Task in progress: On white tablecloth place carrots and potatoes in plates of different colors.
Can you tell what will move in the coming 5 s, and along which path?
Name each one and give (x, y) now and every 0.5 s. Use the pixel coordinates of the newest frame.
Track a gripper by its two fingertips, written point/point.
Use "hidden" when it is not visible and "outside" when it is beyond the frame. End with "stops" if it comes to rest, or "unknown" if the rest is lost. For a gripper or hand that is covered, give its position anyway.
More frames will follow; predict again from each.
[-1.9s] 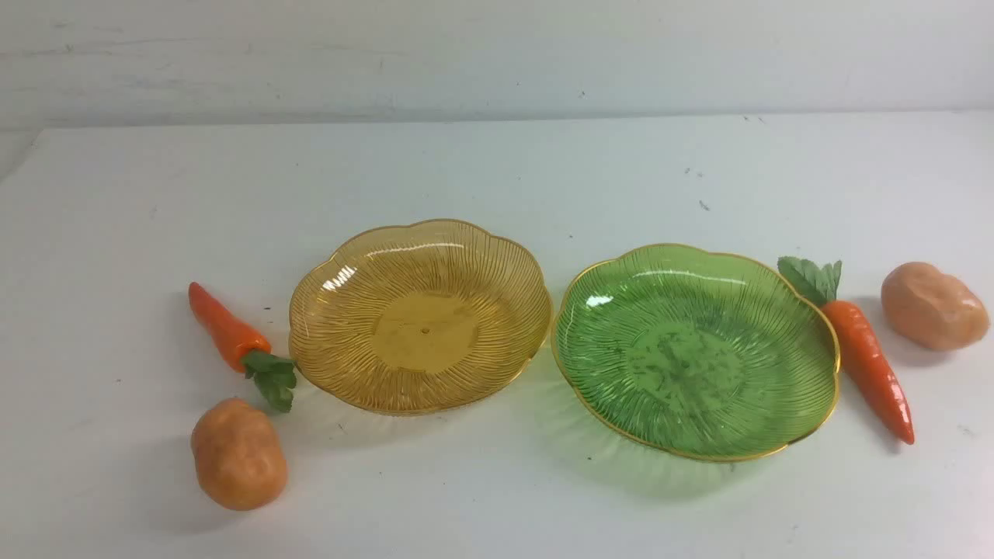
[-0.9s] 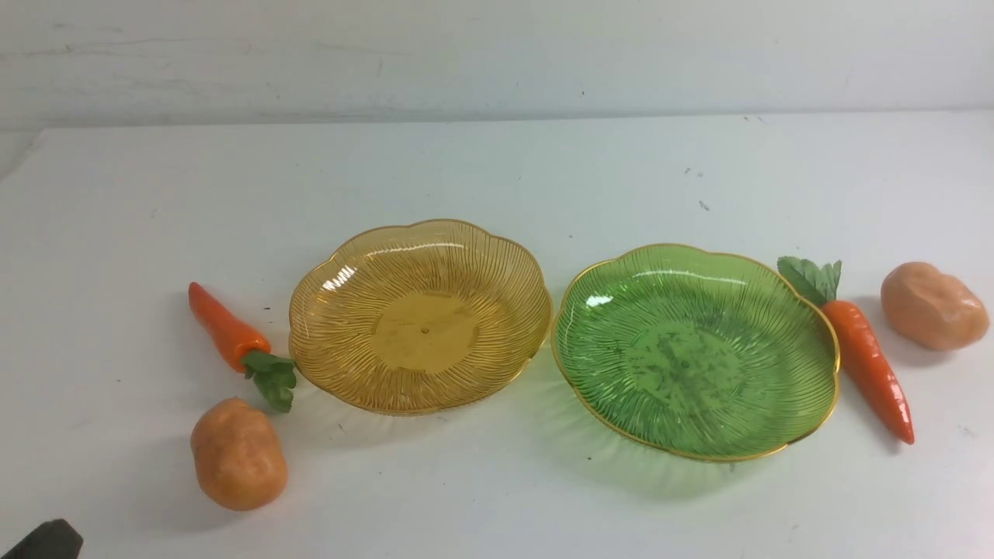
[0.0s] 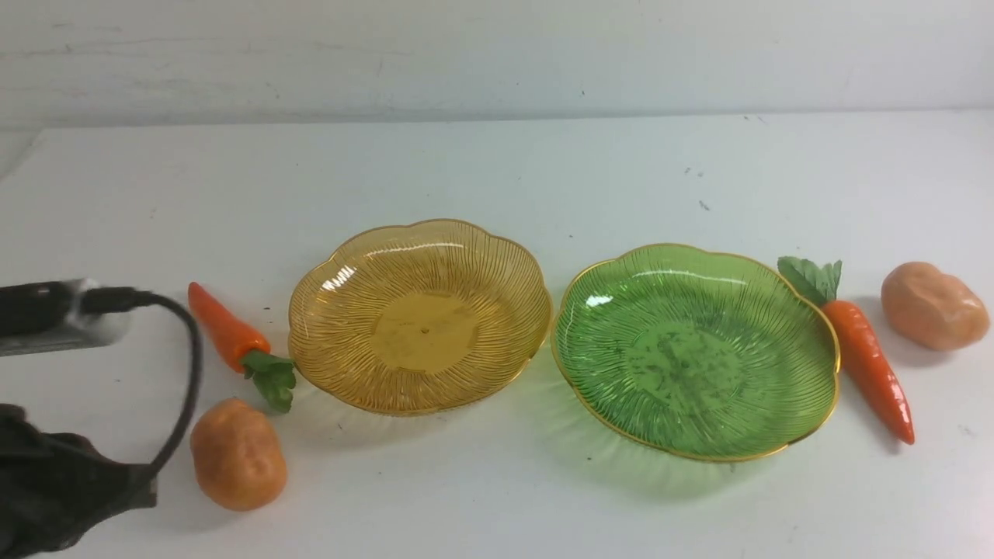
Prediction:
brown potato: (239, 453) (239, 453) (239, 453) (253, 422) (289, 343) (377, 318) (396, 349) stops
brown potato: (933, 306) (933, 306) (933, 306) (933, 306) (933, 306) (933, 306) (933, 306) (934, 306) (936, 282) (849, 195) (488, 264)
robot's left gripper: (106, 463)/(106, 463) (199, 434)/(199, 434) (190, 429)/(272, 428) (214, 466)/(271, 464) (322, 264)/(375, 267) (365, 309)/(424, 313) (361, 312)/(425, 317) (367, 295)/(367, 295) (329, 359)/(329, 359) (307, 346)/(307, 346) (233, 341)/(233, 341)
robot's right gripper: outside outside outside outside outside outside outside outside (930, 353)/outside (891, 192)/(957, 213) (466, 270)/(520, 270)

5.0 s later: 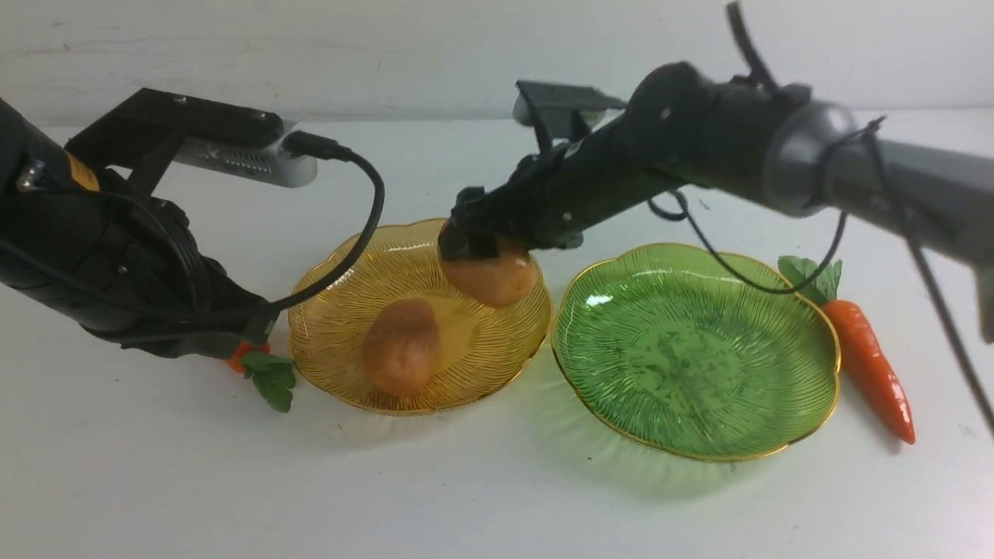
brown potato: (488, 264) (484, 295) (488, 301) (471, 308) stops
orange carrot with green leaves: (242, 346) (242, 346) (242, 346) (238, 348) (217, 354) (435, 243) (644, 310) (687, 353) (691, 368) stops
orange carrot with green leaves: (856, 346) (856, 346) (856, 346) (856, 346) (856, 346) (856, 346) (856, 346) (856, 346) (835, 333) (782, 299) (753, 333)
robot's left gripper: (233, 341)/(233, 341) (201, 332)/(201, 332) (164, 305)/(168, 304) (194, 333)/(251, 315) (202, 273)/(233, 266) (659, 316)/(689, 324) (670, 336)/(735, 349) (449, 171)/(449, 171) (150, 196)/(150, 196) (36, 281)/(36, 281) outside
robot's right gripper: (466, 270)/(520, 270) (463, 285)/(525, 278) (701, 134)/(707, 133) (966, 146)/(966, 146) outside outside (940, 434)/outside (922, 442)/(953, 443) (784, 377)/(814, 383) (880, 306)/(933, 305) outside

